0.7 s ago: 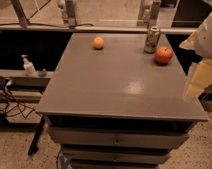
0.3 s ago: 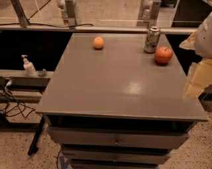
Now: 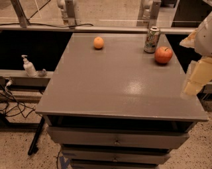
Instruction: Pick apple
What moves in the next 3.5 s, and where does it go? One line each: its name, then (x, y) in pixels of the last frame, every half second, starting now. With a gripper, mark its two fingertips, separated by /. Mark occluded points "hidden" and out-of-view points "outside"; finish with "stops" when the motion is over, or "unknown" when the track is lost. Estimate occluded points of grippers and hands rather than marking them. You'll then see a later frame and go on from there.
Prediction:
red apple: (164, 55) (164, 55) (164, 55) (164, 55) (164, 55) (164, 54) (164, 53) (168, 51)
robot gripper: (185, 96)/(181, 44) (174, 86)/(176, 41) (165, 77)/(174, 39) (159, 67)/(173, 36) (157, 62)/(170, 38) (158, 59)/(167, 43) (159, 57)/(164, 48) (162, 55)/(167, 46)

